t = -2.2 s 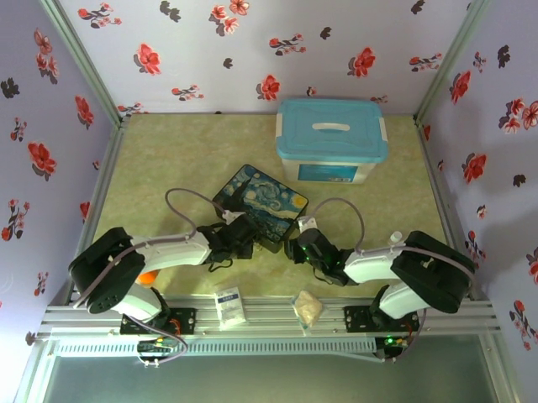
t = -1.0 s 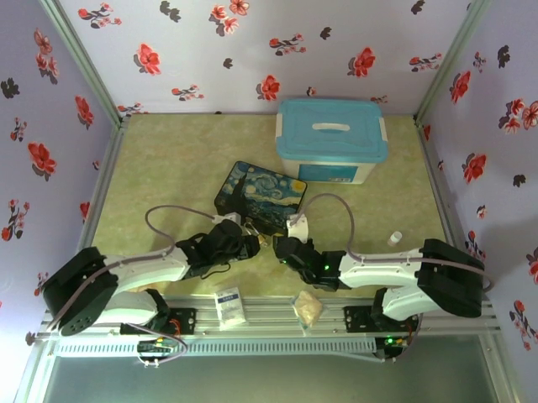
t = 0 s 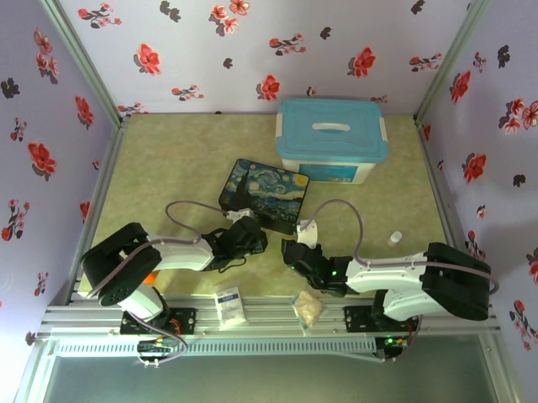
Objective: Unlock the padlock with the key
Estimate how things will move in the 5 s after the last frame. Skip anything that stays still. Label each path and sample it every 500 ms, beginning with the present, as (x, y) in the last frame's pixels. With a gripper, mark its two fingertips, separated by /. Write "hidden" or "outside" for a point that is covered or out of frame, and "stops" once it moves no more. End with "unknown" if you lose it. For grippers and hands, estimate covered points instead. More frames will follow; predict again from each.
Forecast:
robot's left gripper: (259, 239)/(264, 238) (252, 240)/(258, 240) (245, 239)/(250, 239) (247, 244)/(253, 245) (246, 241)/(260, 244) (213, 213)/(241, 210) (207, 215)/(232, 209) (209, 221)/(234, 215) stops
robot's right gripper: (287, 238)/(298, 237) (288, 240)/(298, 239) (288, 241)/(298, 239) (288, 241)/(299, 240) (288, 245)/(300, 243) (258, 250)/(279, 240) (254, 239)/(270, 234) (254, 235)/(269, 232) (251, 235)/(264, 233) (248, 237)/(261, 234) (247, 236)/(256, 234)

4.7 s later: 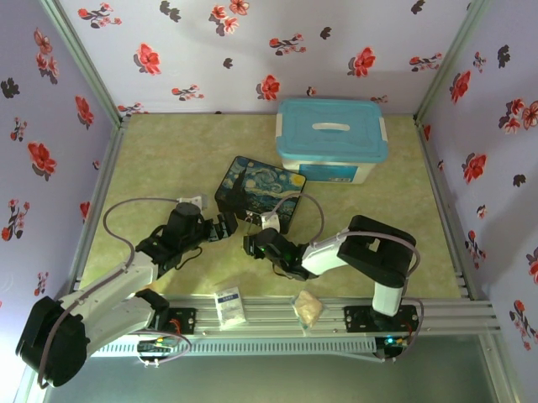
Starry Night tin box: (261, 194) (261, 194) (265, 197) (272, 198) (276, 196) (283, 196) (291, 196) (295, 196) (298, 196) stops
brass padlock: (249, 235) (250, 236) (260, 239) (266, 238) (265, 234) (272, 230) (277, 228) (280, 228) (284, 227) (288, 227) (288, 227)
small metal key: hidden hidden (256, 251) (261, 251) (256, 244) (261, 238) (264, 233) (267, 232) (271, 232) stops
robot's left gripper: (209, 224)/(233, 218) (209, 224)/(233, 218) (212, 213)/(237, 208) (221, 201)/(244, 201) (228, 199)/(245, 200) (231, 199)/(246, 200) (232, 198)/(252, 199) (247, 195)/(262, 196) (247, 195)/(261, 196) (247, 196)/(262, 197) (257, 190)/(278, 192)
robot's right gripper: (248, 237)/(260, 235) (249, 236)/(254, 236) (262, 241)/(264, 241) (267, 241)/(269, 242) (264, 236)/(266, 237) (272, 231)/(273, 233) (275, 228)/(276, 230) (278, 228)/(278, 230) (282, 227)/(283, 228) (286, 228)/(287, 230) (287, 228)/(288, 230)

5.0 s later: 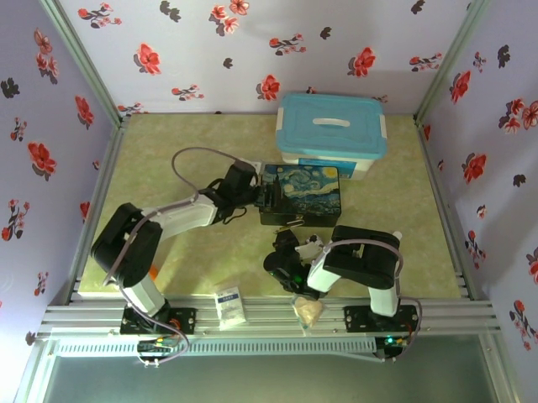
brass padlock: (288, 227) (293, 228) (299, 226) (309, 225) (325, 227) (334, 235) (320, 244) (307, 247) (311, 256) (301, 248) (307, 255)
small metal key: (275, 233) (280, 235) (286, 232) (296, 230) (312, 233) (322, 242) (314, 255) (303, 260) (307, 269) (296, 259) (303, 267)
robot's left gripper: (257, 190)/(278, 192) (260, 192)/(278, 195) (262, 192)/(279, 195) (261, 192)/(278, 195) (258, 193)/(276, 197) (255, 192)/(277, 197) (246, 186)/(274, 193) (241, 196)/(268, 203) (242, 196)/(269, 202) (244, 199)/(270, 205) (246, 200)/(272, 205)
robot's right gripper: (287, 228)/(288, 230) (292, 232)/(293, 233) (295, 226)/(296, 228) (307, 226)/(308, 227) (324, 227)/(325, 229) (344, 229)/(346, 231) (311, 241)/(313, 242) (306, 257)/(308, 258) (308, 259)/(310, 260) (297, 251)/(299, 252) (303, 258)/(305, 259)

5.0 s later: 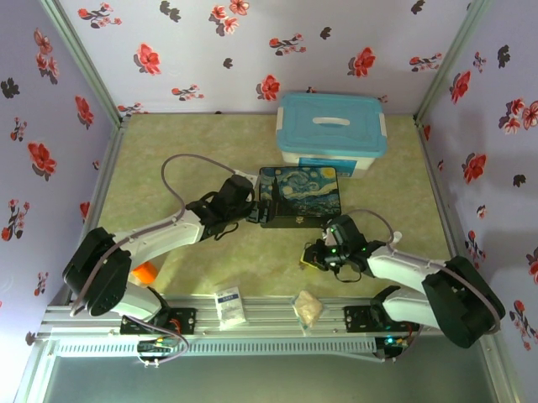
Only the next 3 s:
brass padlock: (307, 255) (324, 256) (331, 257) stops
small metal key: (303, 267) (322, 270) (331, 271) stops
robot's left gripper: (246, 200)/(272, 205) (246, 203)/(272, 208) (246, 203)/(271, 208) (209, 187)/(239, 188) (151, 189)/(182, 187) (141, 196)/(170, 191) (141, 192)/(171, 187)
robot's right gripper: (304, 258)/(305, 259) (324, 260)/(329, 261) (333, 258)/(344, 259) (337, 216)/(368, 222) (380, 201)/(409, 214) (372, 193)/(400, 203) (368, 183)/(396, 191)

